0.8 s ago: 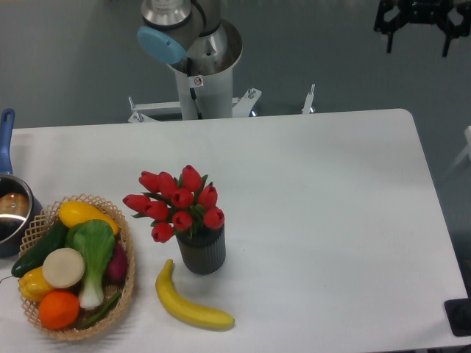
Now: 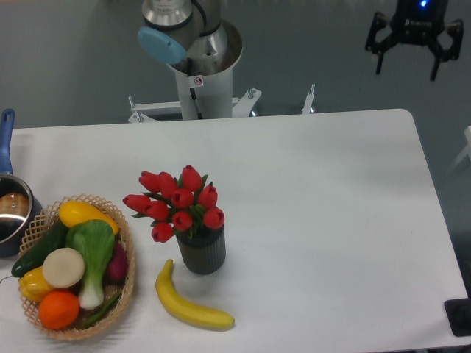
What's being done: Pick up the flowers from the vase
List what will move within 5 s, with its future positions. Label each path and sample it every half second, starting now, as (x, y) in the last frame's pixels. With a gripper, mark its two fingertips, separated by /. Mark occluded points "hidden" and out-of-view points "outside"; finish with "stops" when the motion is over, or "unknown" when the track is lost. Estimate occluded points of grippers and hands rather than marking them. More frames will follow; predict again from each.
gripper: (430, 74)/(379, 69) (417, 103)/(367, 98) (384, 131)/(335, 121) (337, 152)/(292, 136) (297, 176)/(256, 155) (265, 193)/(227, 166) (251, 207)/(216, 179) (228, 219)/(196, 187) (213, 226)/(183, 192) (209, 228)/(179, 194) (197, 222)/(183, 206)

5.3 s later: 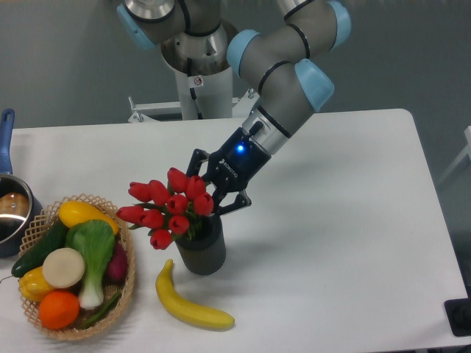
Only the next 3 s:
red tulip bouquet: (171, 210) (170, 208) (168, 191) (163, 163) (160, 134) (169, 108) (211, 100)
gripper: (196, 221)/(183, 206) (196, 217)/(183, 204) (193, 201)/(179, 187) (187, 179)/(172, 165) (185, 147)/(168, 133) (182, 120)/(163, 105) (261, 119)/(240, 106)

